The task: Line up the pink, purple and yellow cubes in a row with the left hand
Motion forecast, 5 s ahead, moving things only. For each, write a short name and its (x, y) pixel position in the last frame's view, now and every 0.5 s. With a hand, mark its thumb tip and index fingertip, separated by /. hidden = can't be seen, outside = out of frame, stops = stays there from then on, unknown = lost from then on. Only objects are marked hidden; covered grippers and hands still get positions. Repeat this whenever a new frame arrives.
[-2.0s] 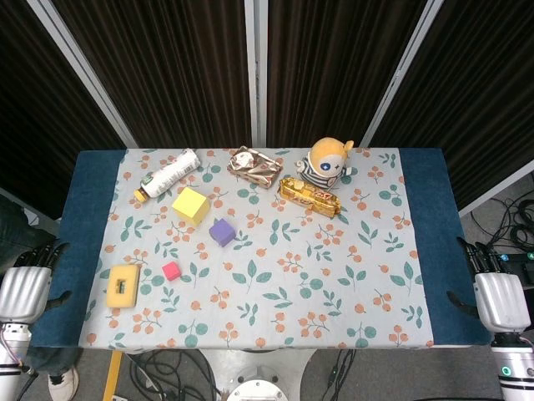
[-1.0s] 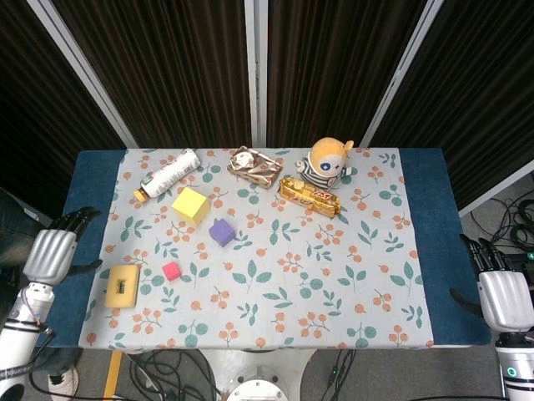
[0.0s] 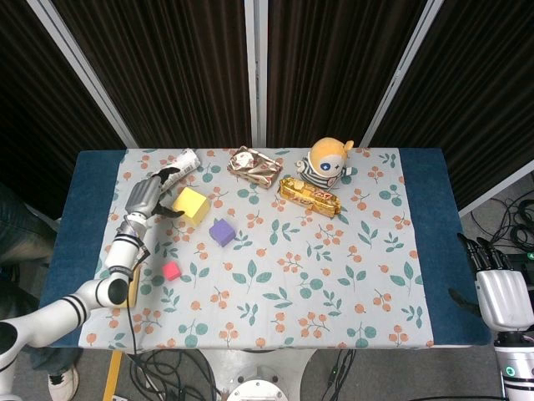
yellow cube: (191, 206) (192, 206) (193, 207) (199, 198) (244, 224) (259, 232) (257, 231) (252, 229) stops
left robot hand: (184, 213)/(179, 170) (193, 218)/(188, 175) (199, 218)/(194, 186) (205, 210)/(203, 184) (243, 240)/(253, 212) (255, 247)/(269, 222) (253, 247)/(270, 222) (245, 242)/(268, 210) (227, 245)/(244, 206) (217, 245)/(222, 201) (228, 246)/(221, 210)
right robot hand: (450, 289)/(458, 234) (452, 290)/(460, 235) (454, 291)/(463, 236) (454, 292)/(464, 236) (456, 294)/(467, 239) (460, 295)/(472, 240) (460, 295)/(473, 240) (458, 295)/(471, 239) (455, 294)/(466, 239) stops

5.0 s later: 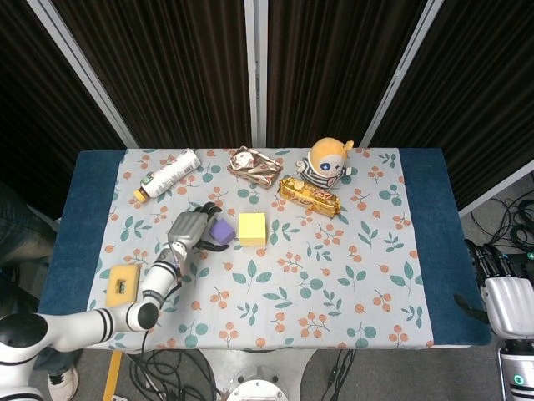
purple cube: (222, 232) (222, 232) (213, 229) (204, 229) (202, 230) (206, 227) (218, 227) (227, 230) (231, 230) stops
left robot hand: (229, 246)/(221, 210) (227, 246)/(221, 208) (211, 243)/(211, 210) (204, 242)/(208, 212) (197, 242)/(202, 215) (202, 239)/(204, 214) (214, 238)/(217, 214) (223, 241)/(228, 216) (226, 241)/(232, 217) (228, 241)/(236, 215) (223, 241)/(234, 208)
right robot hand: (455, 295)/(466, 240) (457, 296)/(469, 240) (457, 295)/(469, 241) (457, 295)/(470, 241) (456, 295)/(468, 241) (457, 295)/(469, 241) (460, 297)/(474, 242) (463, 298)/(477, 243) (466, 299)/(481, 244) stops

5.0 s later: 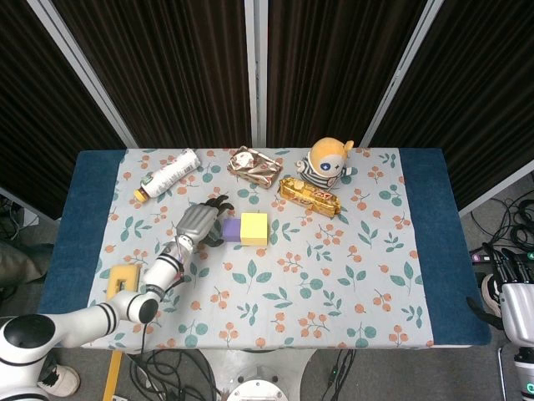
pink cube: (171, 271) (171, 271) (171, 271) (171, 271) (171, 271) (174, 269) (177, 269) (177, 271) (176, 271) (179, 244) (195, 228)
left robot hand: (223, 241)/(234, 208) (204, 241)/(214, 203) (187, 261)/(197, 228) (166, 283)/(177, 252) (161, 283)/(178, 255) (168, 276)/(183, 250) (173, 278)/(185, 252) (173, 279)/(181, 258) (174, 279)/(179, 262) (179, 253)/(182, 236) (194, 236)/(197, 220)
right robot hand: (467, 297)/(482, 244) (465, 297)/(480, 243) (458, 294)/(471, 240) (456, 294)/(468, 241) (458, 296)/(472, 242) (460, 297)/(474, 243) stops

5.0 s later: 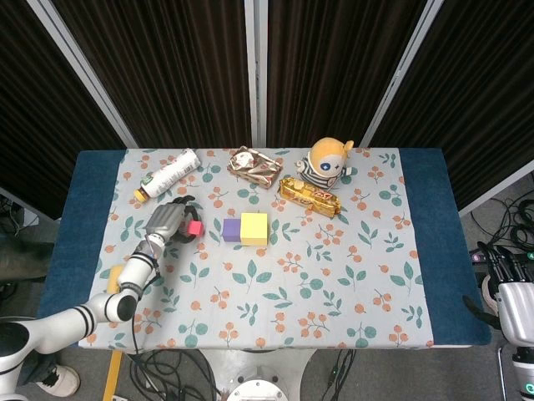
pink cube: (195, 228) (205, 225) (209, 227) (210, 229) (212, 229) (211, 230) (211, 230) (212, 229) (213, 229) (219, 229) (219, 229)
left robot hand: (194, 236)/(197, 220) (204, 233)/(206, 217) (208, 235)/(209, 219) (209, 237)/(212, 220) (210, 238)/(215, 216) (205, 239)/(212, 208) (200, 239)/(206, 201) (203, 234)/(210, 197) (203, 232)/(208, 195) (212, 233)/(219, 195) (210, 233)/(215, 195)
right robot hand: (463, 296)/(478, 242) (465, 296)/(480, 242) (467, 296)/(483, 242) (468, 296)/(484, 242) (469, 297)/(485, 242) (468, 296)/(485, 242) (470, 297)/(486, 242) (472, 297)/(489, 243) stops

